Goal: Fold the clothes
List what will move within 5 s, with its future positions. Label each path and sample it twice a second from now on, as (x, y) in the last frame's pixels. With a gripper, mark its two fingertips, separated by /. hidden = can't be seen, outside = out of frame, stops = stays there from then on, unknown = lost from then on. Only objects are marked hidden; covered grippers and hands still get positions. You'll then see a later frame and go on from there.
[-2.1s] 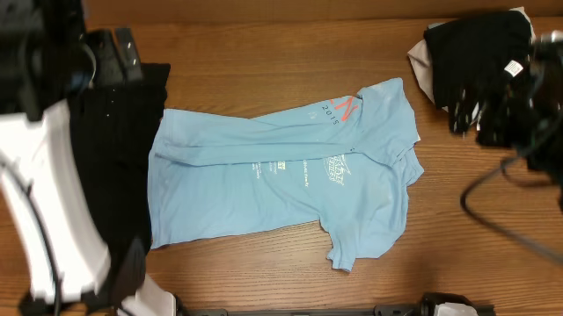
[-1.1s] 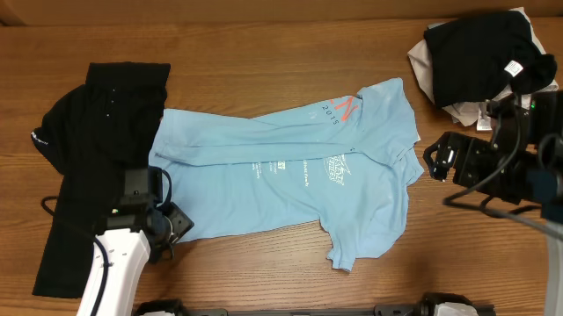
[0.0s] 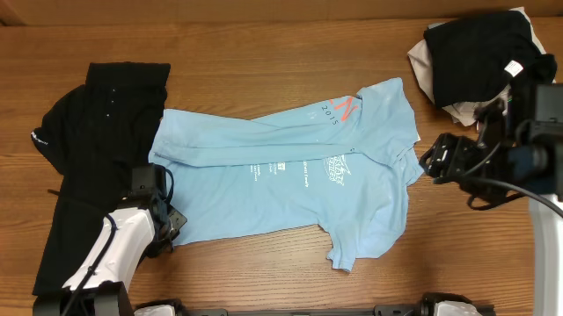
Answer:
light blue printed t-shirt: (292, 173) (292, 173) (292, 173) (292, 173) (292, 174) (291, 168) (290, 153) (291, 143) stops
robot's left gripper: (164, 236)/(164, 236) (165, 233)/(165, 232) (165, 233)/(165, 233) (165, 233)/(165, 233) (161, 234)/(161, 234) (150, 213)/(151, 213) (146, 182)/(146, 182) (149, 159)/(150, 159) (138, 153)/(170, 133) (133, 142)/(173, 127) (141, 139)/(181, 125)
robot's right gripper: (422, 161)/(459, 177) (376, 220)/(405, 237) (362, 248)/(380, 260) (363, 254)/(377, 263) (382, 263)/(383, 263) (403, 221)/(404, 221) (417, 150)/(417, 151) (407, 123)/(407, 123) (387, 109)/(421, 127) (398, 120)/(432, 127) (385, 132)/(409, 135)

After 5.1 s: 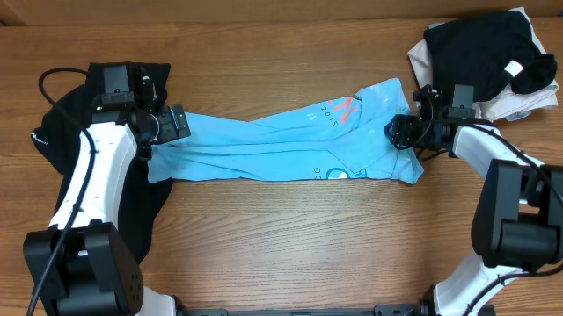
light blue printed t-shirt: (290, 142) (295, 148) (321, 159) (328, 162) (330, 163) (326, 164) (315, 165) (326, 166) (337, 167) stops
robot's left gripper: (141, 139)/(181, 125) (142, 139)/(182, 126) (154, 139)/(193, 129) (183, 137)/(216, 134) (198, 135)/(228, 135) (230, 147)/(230, 147) (192, 127)/(193, 127) (237, 131)/(238, 132) (276, 134)/(285, 140) (286, 134)/(308, 147) (277, 135)/(296, 146)
robot's right gripper: (386, 131)/(408, 134) (403, 151)/(405, 151) (443, 171)/(444, 173) (445, 178)/(448, 180) (444, 177)/(450, 181) (443, 176)/(449, 181) (434, 175)/(443, 182) stops

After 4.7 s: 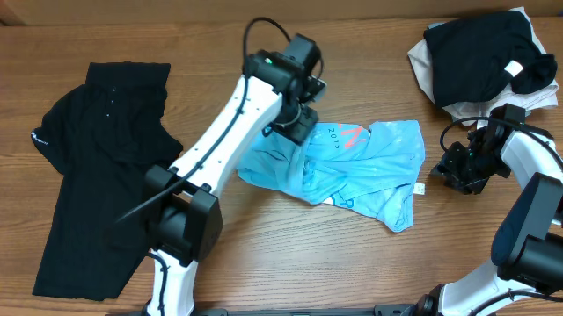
robot's left gripper: (279, 127)/(298, 137) (294, 135)/(315, 151) (290, 142)/(312, 156) (306, 133)/(307, 134) (311, 139)/(315, 142) (321, 158)/(337, 179) (335, 153)/(345, 184) (336, 165)/(341, 183) (337, 171)/(337, 171) (328, 123)/(328, 123) (334, 141)/(340, 151)

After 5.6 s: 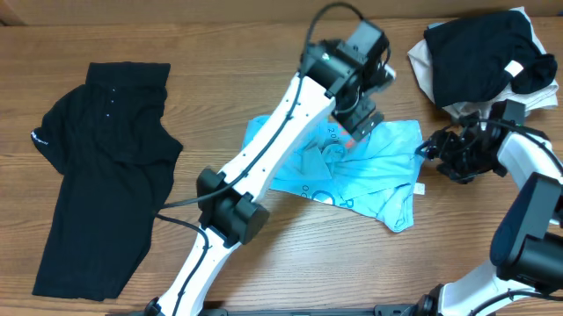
light blue printed t-shirt: (333, 165) (329, 165) (341, 165) (366, 162) (338, 150) (311, 152) (300, 157) (301, 157) (317, 162) (346, 175) (346, 175)
robot's left gripper: (333, 98)/(365, 128) (289, 68)/(328, 93) (239, 62)/(280, 79) (215, 59)/(258, 72) (214, 58)/(256, 71) (215, 62)/(257, 74) (215, 58)/(258, 71) (215, 58)/(258, 71) (215, 59)/(257, 72) (217, 64)/(258, 77) (221, 70)/(261, 82)
robot's right gripper: (415, 153)/(436, 168) (378, 160)/(397, 168) (403, 170)/(404, 170) (442, 156)/(443, 157) (339, 121)/(340, 121) (300, 134)/(338, 137) (326, 155)/(357, 157) (334, 182)/(358, 182) (369, 191)/(370, 191) (384, 164)/(416, 171) (377, 155)/(413, 161)

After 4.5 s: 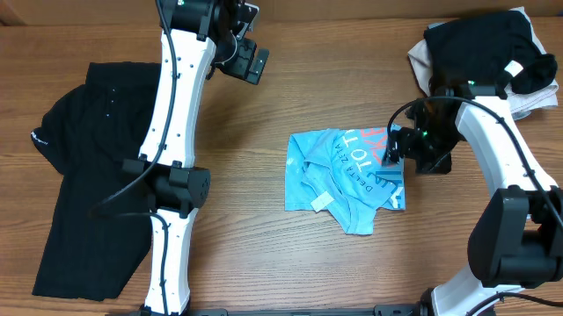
light blue printed t-shirt: (346, 175) (346, 175) (346, 175) (346, 175) (346, 175) (339, 171) (312, 155) (312, 155) (312, 155) (311, 155) (308, 154)
robot's left gripper: (217, 64)/(258, 77) (221, 70)/(261, 82) (287, 125)/(310, 145) (308, 140)/(322, 158) (309, 155)/(312, 159) (291, 147)/(291, 147) (254, 84)/(272, 97) (251, 124)/(273, 131) (276, 134)/(297, 141) (266, 129)/(290, 136) (247, 141)/(247, 141)
robot's right gripper: (384, 164)/(416, 171) (377, 155)/(413, 161) (379, 152)/(415, 159) (380, 152)/(416, 159) (380, 152)/(416, 159) (380, 152)/(416, 159) (379, 150)/(415, 157) (372, 141)/(406, 149) (355, 144)/(388, 151) (329, 150)/(361, 156) (329, 150)/(361, 157)

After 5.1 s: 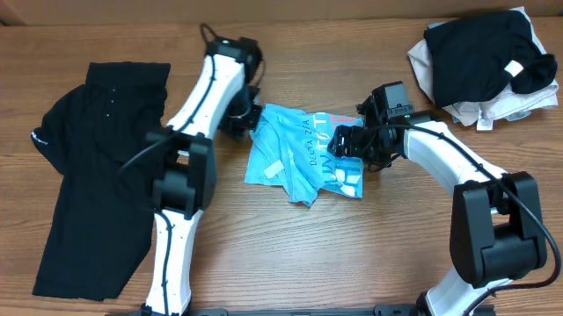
light blue printed t-shirt: (307, 154) (309, 154) (315, 158) (312, 155) (305, 152) (330, 96) (369, 42) (451, 5) (486, 13) (495, 39) (495, 44)
robot's left gripper: (239, 140)/(239, 140) (262, 145)/(262, 145) (291, 153)/(291, 153) (300, 147)/(300, 147) (300, 140)/(300, 140) (266, 123)/(267, 123) (258, 127)/(260, 127) (253, 128)/(257, 128) (259, 128)/(263, 128) (267, 126)/(273, 126) (254, 123)/(288, 125)
robot's right gripper: (329, 150)/(361, 157) (329, 150)/(361, 157) (326, 143)/(354, 153) (319, 144)/(341, 156) (321, 148)/(322, 149) (349, 88)/(350, 89) (395, 6)/(395, 7) outside (521, 10)/(521, 11) (507, 66)/(515, 94) (519, 64)/(538, 95)

